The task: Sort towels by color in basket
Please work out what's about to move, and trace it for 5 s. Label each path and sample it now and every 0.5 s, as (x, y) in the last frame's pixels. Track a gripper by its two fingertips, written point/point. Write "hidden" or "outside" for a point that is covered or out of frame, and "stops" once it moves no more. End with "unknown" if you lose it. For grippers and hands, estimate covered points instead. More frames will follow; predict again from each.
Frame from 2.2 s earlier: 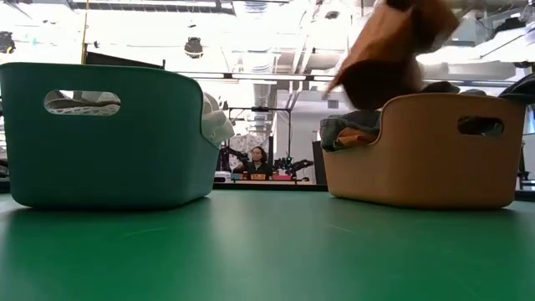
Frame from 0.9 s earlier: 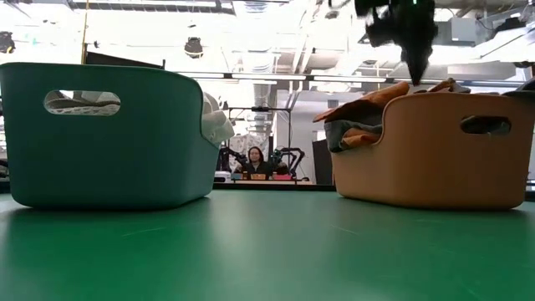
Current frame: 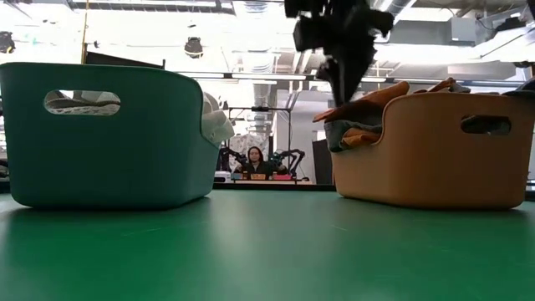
orange towel: (386, 102) (401, 99) (412, 122) (416, 119) (419, 120) (422, 121) (425, 122) hidden (435, 121) stops
orange plastic basket: (436, 150) (436, 150) (436, 150) (438, 152) (440, 152) (441, 152) (442, 152) (444, 152) (459, 152) stops
gray towel: (517, 100) (517, 100) (516, 97) (519, 99) (520, 99) (522, 99) (522, 99) (521, 101) (527, 110) stops
robot's right gripper: (348, 103)/(341, 110) (385, 114)/(381, 117) (389, 171)/(384, 165) (384, 123)/(381, 121) (404, 119)/(401, 114) (428, 167)/(420, 159) (407, 109)/(404, 102) (417, 172)/(412, 165) (404, 111)/(402, 105) (357, 133)/(358, 127) (369, 125)/(369, 120)

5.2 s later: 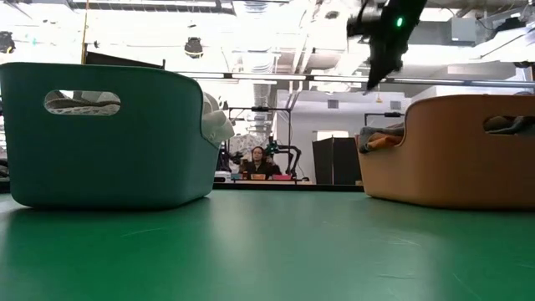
orange towel: (436, 124) (436, 124) (436, 124) (436, 124) (436, 124) (436, 124) (436, 124) (436, 124) (430, 112) (430, 117) (430, 122)
gray towel: (525, 113) (525, 113) (525, 113) (525, 113) (525, 113) (525, 113) (525, 113) (520, 109) (503, 92) (499, 100) (495, 109)
robot's right gripper: (368, 88)/(369, 84) (385, 35)/(388, 42) outside (485, 39)/(486, 50) (530, 78)/(529, 85) (533, 82)/(510, 87) outside/(514, 118) (496, 116)/(482, 114) (467, 86)/(465, 87) (456, 143)/(455, 143) (459, 147)/(457, 147)

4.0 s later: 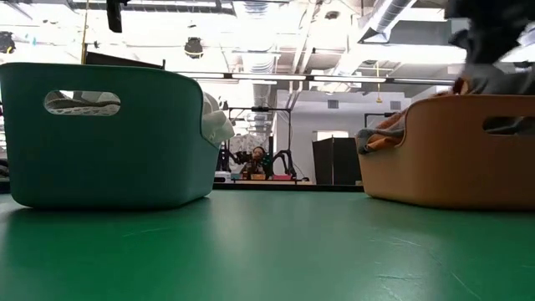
orange towel: (430, 112) (430, 117) (430, 122) (430, 124) (430, 124) (430, 124) (416, 102) (423, 122) (429, 121) (434, 115) hidden
orange plastic basket: (461, 152) (461, 152) (461, 152) (461, 152) (461, 152) (461, 152) (461, 152) (461, 152) (470, 152) (481, 152) (484, 152)
gray towel: (503, 92) (499, 100) (495, 109) (493, 111) (493, 111) (493, 110) (493, 110) (498, 110) (505, 108) (513, 106) (517, 105)
robot's right gripper: (467, 86)/(465, 87) (456, 143)/(455, 143) (459, 147)/(457, 147) (456, 92)/(449, 96) (447, 114)/(439, 116) (448, 125)/(448, 125) (428, 78)/(428, 78) (423, 135)/(423, 135) (454, 150)/(453, 152) (453, 66)/(447, 83) outside/(519, 113)

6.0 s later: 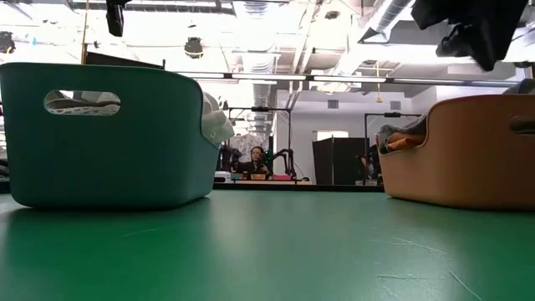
orange plastic basket: (482, 152) (482, 152) (493, 152) (493, 152) (488, 152) (476, 151) (470, 150) (469, 150) (466, 150) stops
gray towel: (518, 107) (518, 115) hidden hidden hidden hidden hidden hidden hidden hidden (514, 124)
robot's right gripper: (502, 61)/(490, 73) outside outside (462, 95)/(459, 96) (475, 157)/(474, 156) (423, 166)/(424, 166) (451, 116)/(449, 117) (512, 114)/(485, 120) (495, 159)/(472, 160) (501, 160)/(485, 164) (473, 113)/(463, 117)

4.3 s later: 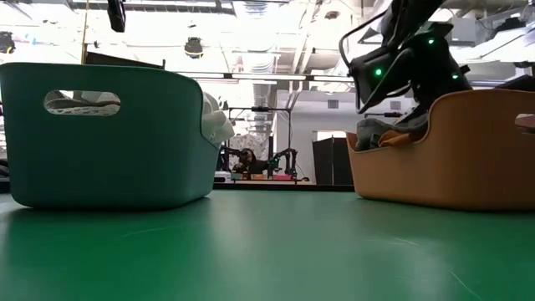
robot's left gripper: outside outside outside outside outside outside outside outside (158, 26)/(158, 26) (154, 40)/(154, 40) (156, 64)/(156, 64)
robot's right gripper: (500, 176)/(482, 178) (501, 123)/(487, 129) (448, 105)/(444, 105) (418, 116)/(417, 115) (419, 160)/(417, 160) (410, 119)/(410, 120) (387, 40)/(388, 47) (428, 14)/(427, 24) (448, 10)/(446, 19) (446, 20)/(445, 27) (436, 34)/(435, 40)

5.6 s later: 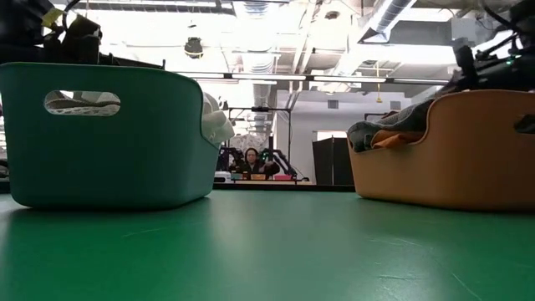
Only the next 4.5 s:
robot's left gripper: (157, 73)/(157, 73) (157, 75)/(157, 75) (154, 98)/(154, 98) (150, 111)/(150, 111) stops

